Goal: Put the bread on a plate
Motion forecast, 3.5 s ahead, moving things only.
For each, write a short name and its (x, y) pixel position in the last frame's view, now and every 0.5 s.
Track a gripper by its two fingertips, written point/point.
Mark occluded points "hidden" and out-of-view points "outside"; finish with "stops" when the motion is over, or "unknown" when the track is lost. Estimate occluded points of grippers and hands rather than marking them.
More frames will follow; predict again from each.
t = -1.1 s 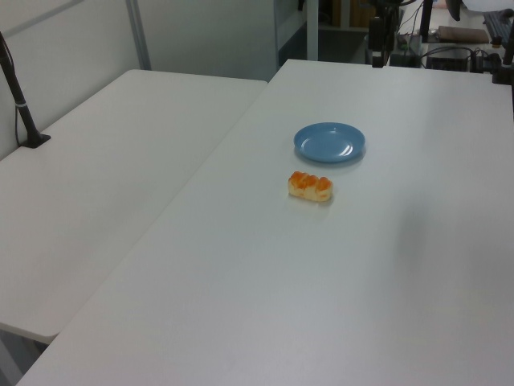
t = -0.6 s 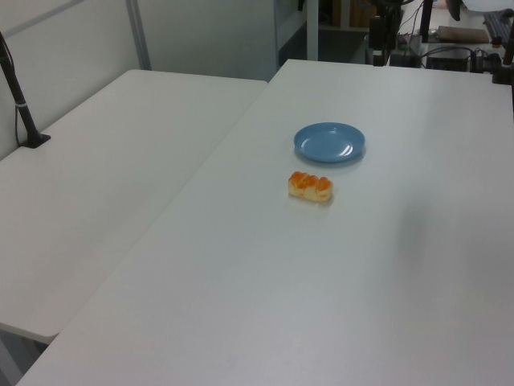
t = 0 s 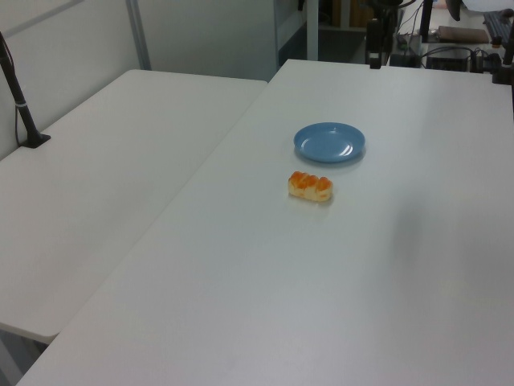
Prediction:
golden bread roll: (310, 187) (310, 187) (310, 187) (310, 187) (311, 184) (309, 163) (325, 137) (330, 138)
gripper: (387, 52)/(376, 68) (350, 94)/(341, 112) (325, 143)/(315, 163) (317, 170)/(305, 188) (316, 182)/(308, 196) (312, 164)/(307, 175) (331, 131)/(328, 141) (334, 132)/(330, 145)

